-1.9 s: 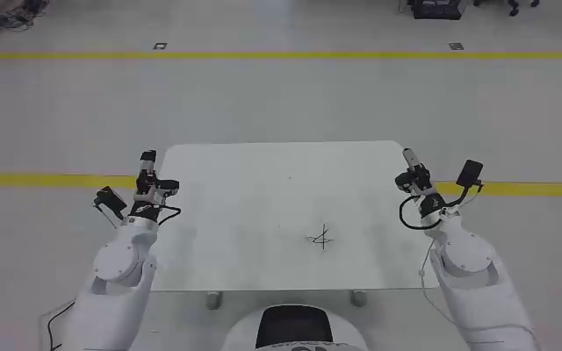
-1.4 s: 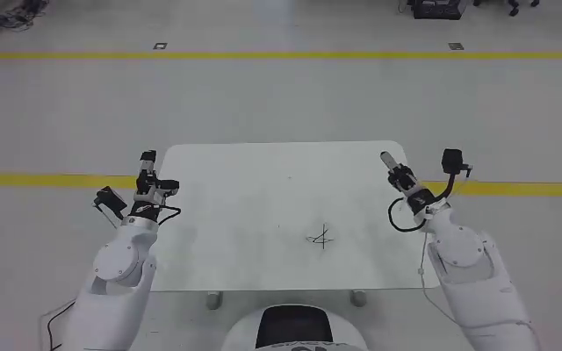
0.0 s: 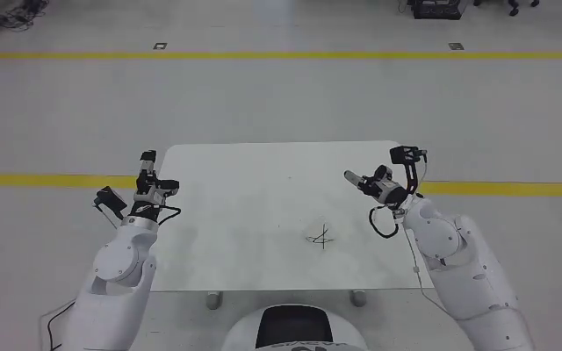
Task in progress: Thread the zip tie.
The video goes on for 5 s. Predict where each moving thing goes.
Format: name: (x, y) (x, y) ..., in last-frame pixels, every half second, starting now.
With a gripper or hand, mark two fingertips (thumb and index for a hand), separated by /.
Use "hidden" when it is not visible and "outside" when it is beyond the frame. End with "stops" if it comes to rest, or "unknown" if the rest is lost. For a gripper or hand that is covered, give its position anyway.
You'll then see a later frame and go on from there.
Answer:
robot's right gripper: (343, 173)/(377, 172) (339, 183)/(376, 162) (335, 187)/(373, 158) (328, 199)/(361, 163) (326, 203)/(358, 164) (324, 215)/(344, 169) (323, 222)/(338, 174) (327, 232)/(336, 185) (323, 240)/(329, 194) (322, 240)/(327, 194) (322, 244)/(326, 199)

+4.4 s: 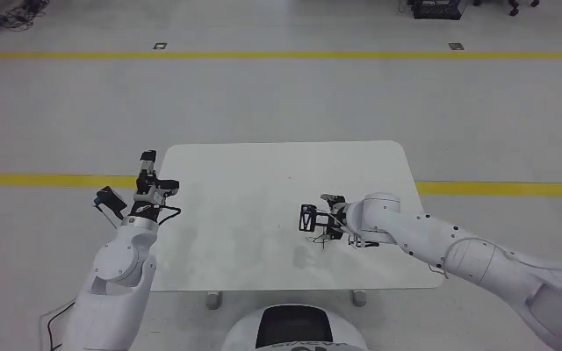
human hand: outside outside (64, 100)/(64, 105) (232, 80)/(228, 88) (357, 45)/(351, 53) (428, 19)/(422, 26) outside outside outside outside outside
robot's right gripper: (323, 240)/(328, 194) (322, 243)/(327, 198) (320, 243)/(325, 199) (320, 245)/(325, 201) (319, 247)/(325, 203) (319, 239)/(322, 214) (317, 236)/(319, 221) (321, 236)/(323, 227) (321, 244)/(323, 231) stops

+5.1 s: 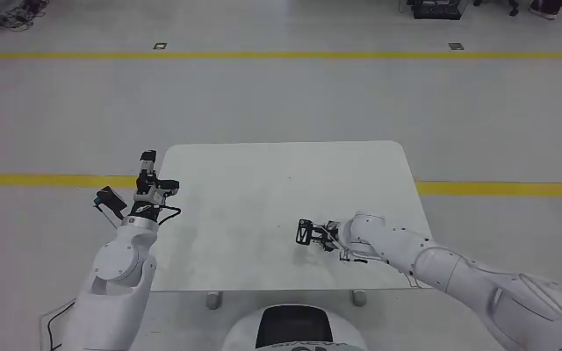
black zip tie: (321, 235) (320, 235) (319, 234) (319, 233) (318, 233) (318, 231) (323, 233) (325, 234) (331, 227) (337, 211) (337, 203)
robot's right gripper: (318, 241)/(319, 232) (319, 240)/(320, 231) (319, 239)/(320, 231) (319, 235)/(319, 235) (319, 233)/(319, 233) (321, 231)/(321, 230) (325, 235)/(325, 235) (326, 236)/(326, 235) (332, 226)/(332, 226) (337, 212)/(337, 212) (334, 198)/(334, 198)

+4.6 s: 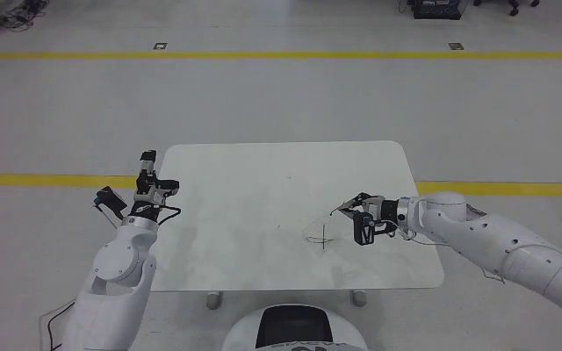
black zip tie: (338, 208) (336, 201) (334, 195) (331, 192) (335, 199) (346, 206) (352, 204) (364, 209) (361, 209) (358, 210) (355, 211)
robot's left gripper: (171, 183)/(149, 152) (171, 183)/(149, 152) (171, 183)/(149, 152) (171, 183)/(149, 152) (171, 183)/(149, 152) (171, 183)/(149, 152) (171, 183)/(149, 152) (171, 183)/(149, 152) (171, 183)/(149, 152) (199, 189)/(195, 158) (212, 195)/(220, 166)
robot's right gripper: (338, 208)/(338, 207) (334, 197)/(334, 196) (335, 196)/(335, 195) (329, 190)/(329, 189) (333, 199)/(333, 199) (345, 205)/(345, 204) (351, 202)/(351, 201) (363, 207)/(363, 207) (359, 205)/(359, 205) (355, 208)/(355, 207) (353, 210)/(353, 209)

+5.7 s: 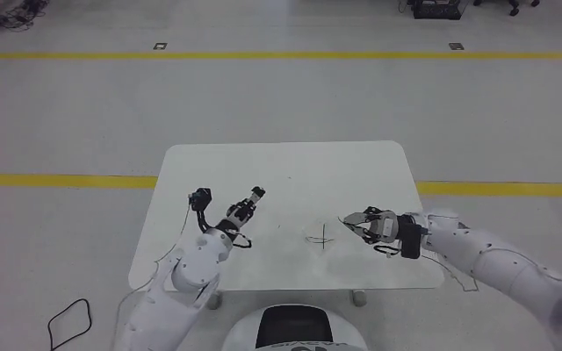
black zip tie: (342, 222) (341, 229) (340, 232) (339, 232) (339, 233) (337, 233) (337, 236) (336, 234) (334, 231) (333, 226) (332, 219)
robot's left gripper: (239, 212)/(262, 190) (261, 223)/(291, 206) (272, 215)/(308, 217) (281, 215)/(315, 226) (289, 218)/(321, 245) (301, 220)/(331, 261) (302, 218)/(329, 263) (295, 209)/(325, 254) (291, 205)/(322, 250) (288, 201)/(322, 243) (292, 201)/(328, 242)
robot's right gripper: (343, 223)/(344, 222) (340, 232)/(340, 232) (342, 232)/(342, 232) (340, 233)/(340, 232) (340, 233)/(340, 232) (338, 233)/(338, 233) (338, 238)/(338, 237) (335, 234)/(335, 233) (334, 232)/(334, 231) (331, 231)/(331, 230) (329, 218)/(330, 218)

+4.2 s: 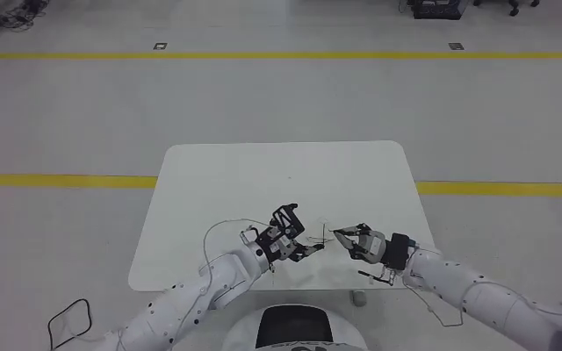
black zip tie: (334, 230) (332, 223) (331, 216) (331, 209) (330, 206) stops
robot's left gripper: (290, 204)/(322, 248) (288, 202)/(322, 244) (292, 198)/(330, 236) (291, 197)/(329, 235) (291, 196)/(329, 234) (303, 197)/(326, 221) (308, 200)/(322, 215) (310, 201)/(321, 212) (314, 202)/(320, 209) stops
robot's right gripper: (334, 231)/(334, 230) (329, 228)/(330, 228) (329, 216)/(329, 215) (328, 210)/(328, 210) (328, 207)/(328, 207) stops

